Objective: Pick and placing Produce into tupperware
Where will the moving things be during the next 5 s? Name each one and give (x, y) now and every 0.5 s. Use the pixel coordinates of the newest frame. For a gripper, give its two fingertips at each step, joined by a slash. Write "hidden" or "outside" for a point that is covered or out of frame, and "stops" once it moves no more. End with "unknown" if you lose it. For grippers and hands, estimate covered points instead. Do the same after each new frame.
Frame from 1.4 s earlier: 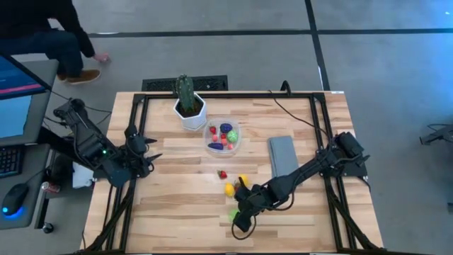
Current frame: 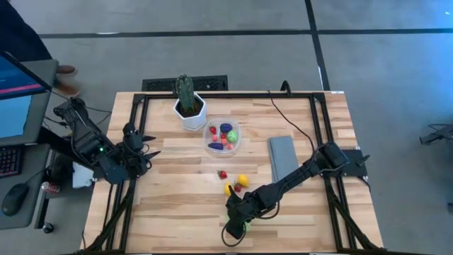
light green toy gourd: (239, 221) (240, 221) (242, 221) (243, 221) (242, 221) (241, 221) (237, 217) (228, 204) (222, 194) (219, 177) (220, 154)
robot's right gripper: (232, 229)/(239, 216) (237, 228)/(243, 216) (239, 228)/(245, 216) (240, 227)/(245, 216) (239, 226)/(244, 216) (235, 228)/(240, 218) (228, 226)/(233, 216) (221, 210)/(225, 201) (215, 202)/(218, 193) (212, 184)/(216, 174) (212, 159)/(216, 149)

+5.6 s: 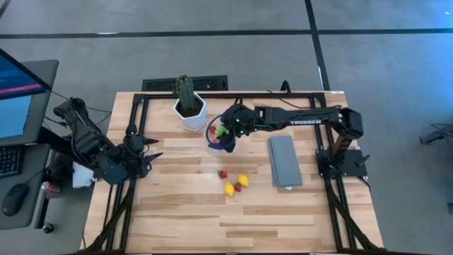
robot's left gripper: (159, 141)/(163, 153) (160, 140)/(163, 152) (160, 140)/(164, 151) (160, 140)/(164, 151) (160, 140)/(164, 152) (160, 140)/(164, 152) (160, 140)/(164, 152) (161, 139)/(164, 151) (162, 140)/(166, 151) (169, 149)/(173, 160) (179, 165)/(182, 177)
robot's right gripper: (218, 138)/(222, 129) (220, 132)/(225, 123) (219, 138)/(224, 130) (216, 139)/(221, 131) (216, 138)/(221, 130) (216, 138)/(221, 130) (215, 139)/(222, 129) (219, 143)/(225, 133) (224, 134)/(228, 122) (238, 142)/(241, 127) (248, 163)/(251, 146)

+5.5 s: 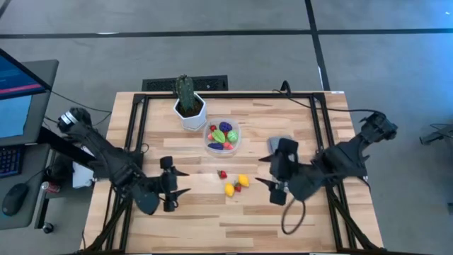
robot's left gripper: (189, 175)/(190, 188) (202, 170)/(202, 183) (203, 170)/(204, 183) (204, 169)/(204, 182) (203, 169)/(204, 181) (201, 168)/(201, 180) (202, 166)/(202, 178) (202, 163)/(203, 175) (212, 169)/(210, 180) (222, 169)/(219, 179) (223, 167)/(220, 177)
robot's right gripper: (256, 178)/(260, 160) (266, 178)/(271, 161) (265, 178)/(266, 161) (254, 173)/(252, 156) (245, 166)/(241, 150) (245, 161)/(241, 147) (249, 158)/(246, 146) (253, 163)/(253, 152) (253, 168)/(250, 155) stops

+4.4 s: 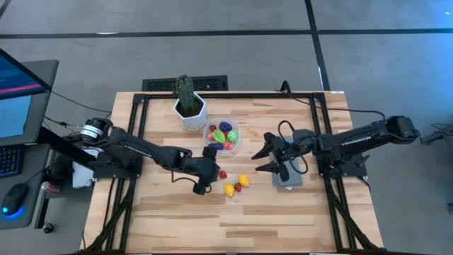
robot's left gripper: (220, 168)/(217, 179) (224, 166)/(220, 177) (224, 168)/(220, 178) (227, 169)/(224, 179) (226, 168)/(223, 178) (226, 168)/(223, 178) (226, 168)/(223, 178) (225, 169)/(222, 178) (225, 171)/(222, 180) (225, 173)/(224, 179) (229, 172)/(227, 178)

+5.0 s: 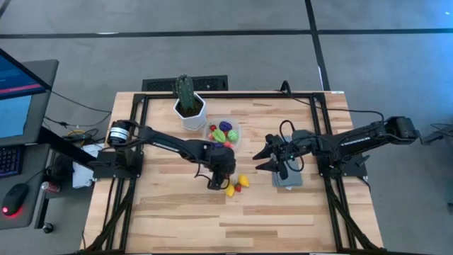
robot's left gripper: (229, 172)/(227, 178) (232, 159)/(231, 165) (232, 138)/(232, 144) (231, 126)/(231, 132) (232, 125)/(232, 132) (229, 131)/(230, 137) (233, 134)/(233, 140) (233, 134)/(233, 140) (233, 133)/(233, 142) (235, 146)/(233, 156) (223, 173)/(220, 185)
robot's right gripper: (256, 167)/(253, 158) (256, 168)/(253, 158) (256, 167)/(253, 158) (256, 167)/(253, 158) (256, 167)/(253, 158) (255, 166)/(253, 157) (255, 166)/(253, 157) (255, 166)/(253, 157) (255, 166)/(253, 157) (254, 163)/(252, 155) (258, 178)/(255, 170)

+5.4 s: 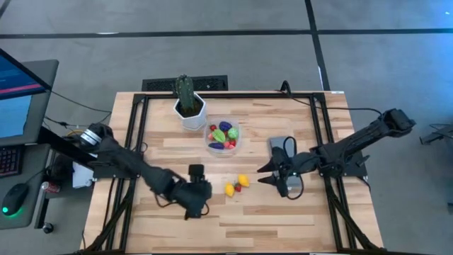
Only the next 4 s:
yellow toy lemon: (229, 189) (229, 189) (229, 189) (229, 189) (229, 189) (229, 189) (229, 189) (222, 191) (217, 193)
yellow toy lemon: (243, 181) (243, 181) (243, 181) (243, 181) (243, 181) (243, 181) (240, 181) (234, 181) (233, 178)
robot's left gripper: (210, 184)/(209, 196) (191, 172)/(194, 183) (183, 168)/(186, 179) (178, 167)/(181, 178) stops
robot's right gripper: (258, 180)/(257, 171) (258, 184)/(259, 175) (243, 185)/(248, 175) (240, 182)/(246, 173) (240, 181)/(247, 172) (241, 182)/(248, 174) (241, 183)/(248, 175) (238, 185)/(244, 176) (238, 183)/(241, 169)

